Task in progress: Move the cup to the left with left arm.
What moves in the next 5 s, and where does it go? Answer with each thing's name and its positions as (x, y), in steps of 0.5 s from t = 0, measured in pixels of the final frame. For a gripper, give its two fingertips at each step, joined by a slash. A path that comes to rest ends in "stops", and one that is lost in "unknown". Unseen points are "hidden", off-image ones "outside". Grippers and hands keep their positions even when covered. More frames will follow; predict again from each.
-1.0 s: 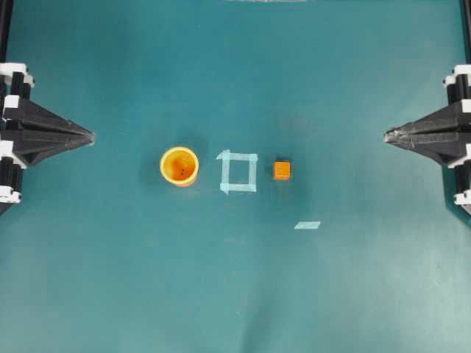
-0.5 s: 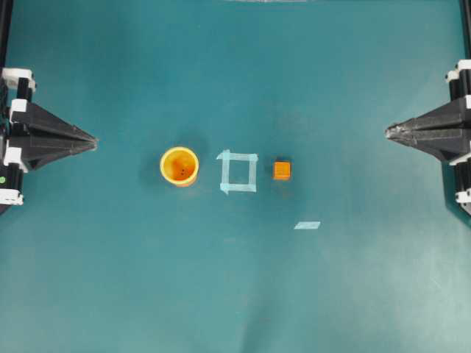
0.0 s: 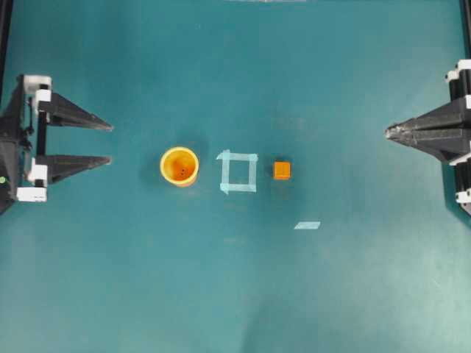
orange cup: (180, 166) (180, 166) (180, 166) (181, 167) (183, 169) (186, 168) (170, 166) (136, 165) (105, 164) (79, 163) (68, 164)
robot's left gripper: (115, 123)/(113, 164) (134, 125)/(134, 170) (153, 136)/(153, 181) (170, 145)/(171, 188) (191, 151)/(191, 194) (200, 153)/(199, 191) (185, 150)/(184, 188) (149, 149)/(148, 187) (118, 148)/(116, 186) (96, 149)/(92, 188) (88, 148)/(84, 187)
robot's right gripper: (398, 144)/(397, 124) (400, 138)/(399, 118) (400, 138)/(399, 118) (399, 138)/(398, 118) (399, 138)/(398, 118) (399, 138)/(398, 118) (398, 138)/(397, 119) (397, 139)/(396, 119) (393, 140)/(392, 120) (389, 141)/(388, 122) (385, 143)/(384, 124)

